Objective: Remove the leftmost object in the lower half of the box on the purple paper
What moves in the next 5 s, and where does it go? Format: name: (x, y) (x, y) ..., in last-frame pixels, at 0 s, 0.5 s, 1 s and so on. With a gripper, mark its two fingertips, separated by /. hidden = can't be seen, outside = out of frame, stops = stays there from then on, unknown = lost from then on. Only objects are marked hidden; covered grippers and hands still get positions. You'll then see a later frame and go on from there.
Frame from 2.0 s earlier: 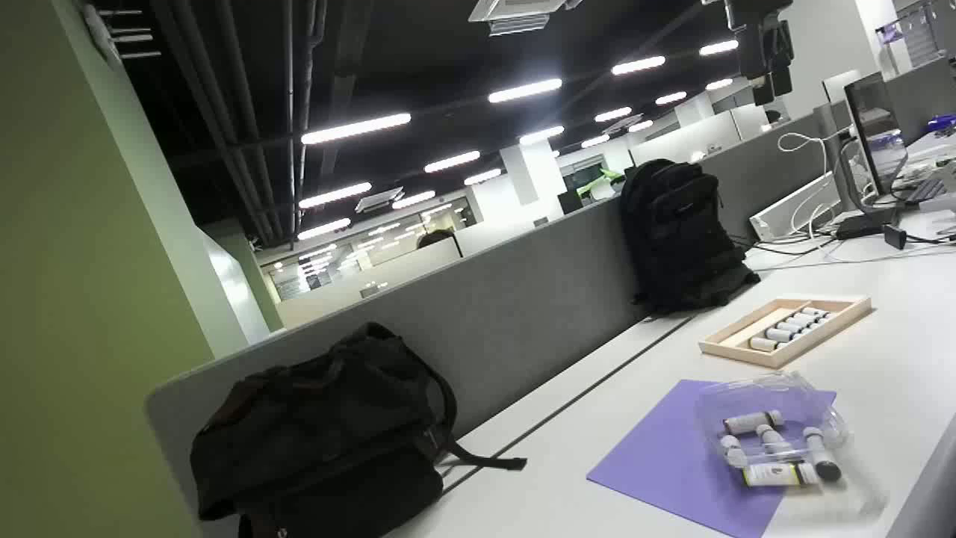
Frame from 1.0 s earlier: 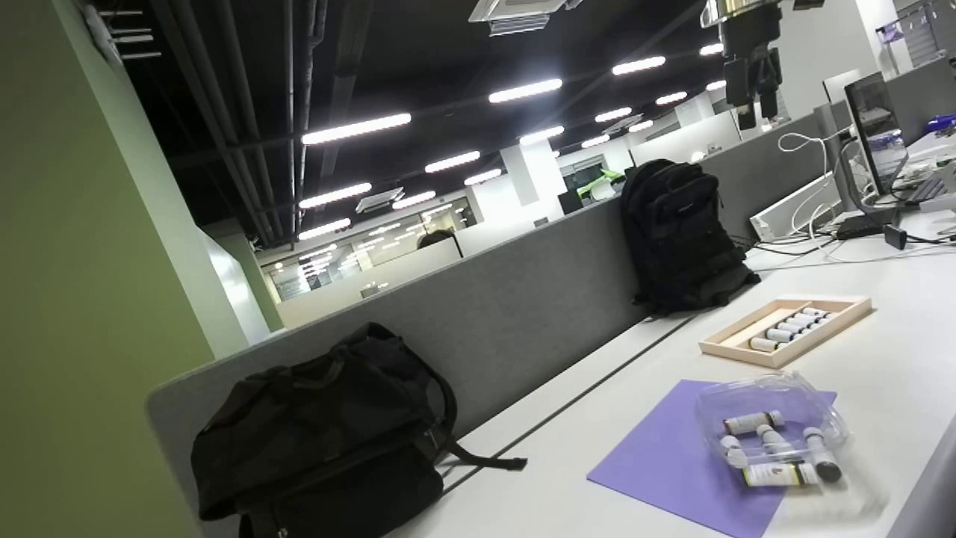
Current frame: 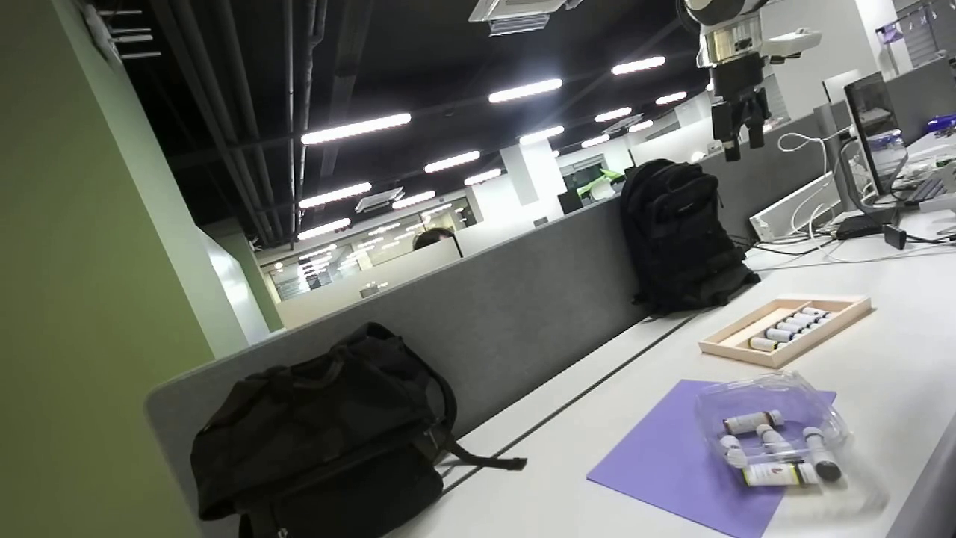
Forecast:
gripper: (754, 147)/(733, 160) (768, 217)/(746, 234) (775, 239)/(753, 257) (764, 244)/(743, 262) (748, 282)/(727, 300) (784, 302)/(762, 322) (791, 310)/(769, 328) (778, 318)/(758, 335) (780, 323)/(760, 340) stops

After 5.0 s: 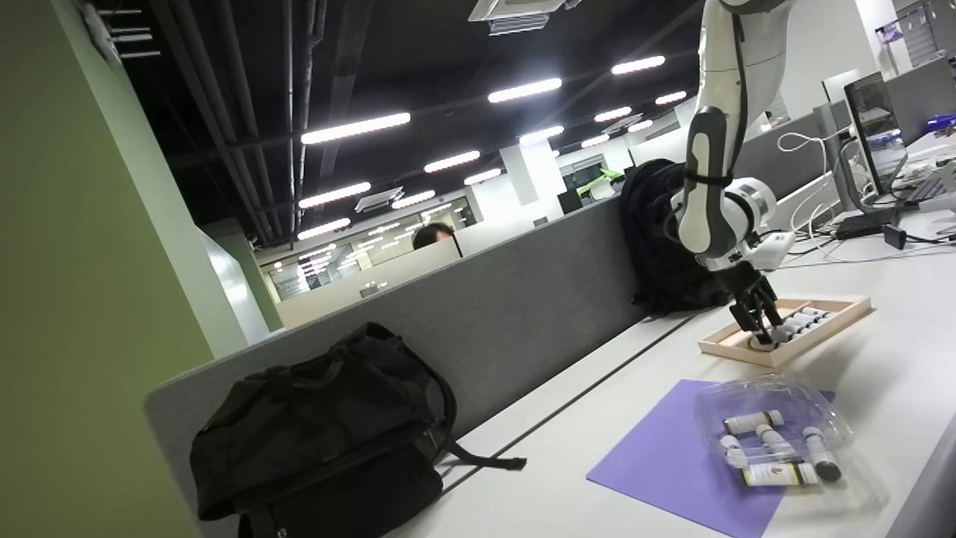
small white bottle: (763, 344) (763, 344) (762, 342) (761, 342) (761, 342) (760, 342) (759, 342) (754, 339) (731, 322) (712, 316) (710, 350)
gripper: (775, 323)/(766, 341) (772, 327)/(765, 341) (769, 328)/(764, 339) (766, 322)/(756, 341) (759, 332)/(754, 341) (762, 329)/(754, 344) (764, 330)/(754, 349) (762, 338)/(756, 347) (756, 331)/(751, 339) (698, 313)/(692, 319) (686, 361)/(677, 369)

